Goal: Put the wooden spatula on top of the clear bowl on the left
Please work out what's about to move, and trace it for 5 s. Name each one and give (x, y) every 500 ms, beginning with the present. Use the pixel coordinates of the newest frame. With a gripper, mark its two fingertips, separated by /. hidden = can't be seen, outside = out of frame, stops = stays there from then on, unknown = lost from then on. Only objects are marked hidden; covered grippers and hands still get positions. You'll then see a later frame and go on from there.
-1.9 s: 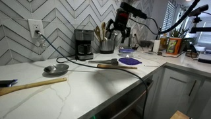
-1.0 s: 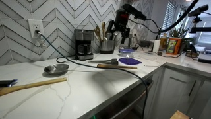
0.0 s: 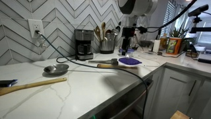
wooden spatula: (117, 67) (117, 67) (117, 67) (117, 67) (117, 67) (117, 67) (117, 67) (117, 66) (118, 61) (120, 53) (124, 41)
gripper: (125, 53)/(124, 56) (126, 54)/(124, 58) (125, 56)/(124, 60) (124, 60)/(124, 65) (123, 63)/(123, 67) (122, 65)/(123, 67) (123, 66)/(123, 68) (122, 66)/(123, 68) (124, 63)/(124, 64) (126, 55)/(126, 56) (130, 43)/(130, 44)

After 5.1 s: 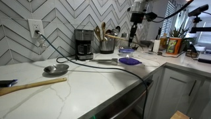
wooden spatula: (124, 39) (127, 36) (126, 36) (125, 37) (129, 39) (130, 42) (130, 45) (130, 46) (130, 47) stops
gripper: (130, 42)/(130, 43) (134, 39)/(133, 39) (130, 38)/(130, 39) (128, 38)/(128, 39) (133, 40)/(132, 41) (134, 43)/(133, 44) (134, 46)/(133, 47) (135, 47)/(134, 48) stops

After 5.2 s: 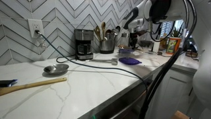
gripper: (134, 49)/(133, 50) (134, 49)/(133, 50) (134, 49)/(133, 50) (133, 49)/(133, 50) (133, 49)/(132, 50) (133, 49)/(131, 51) (133, 46)/(131, 49) (133, 44)/(130, 46) (132, 42)/(128, 44) (132, 40)/(127, 39) (135, 40)/(129, 40)

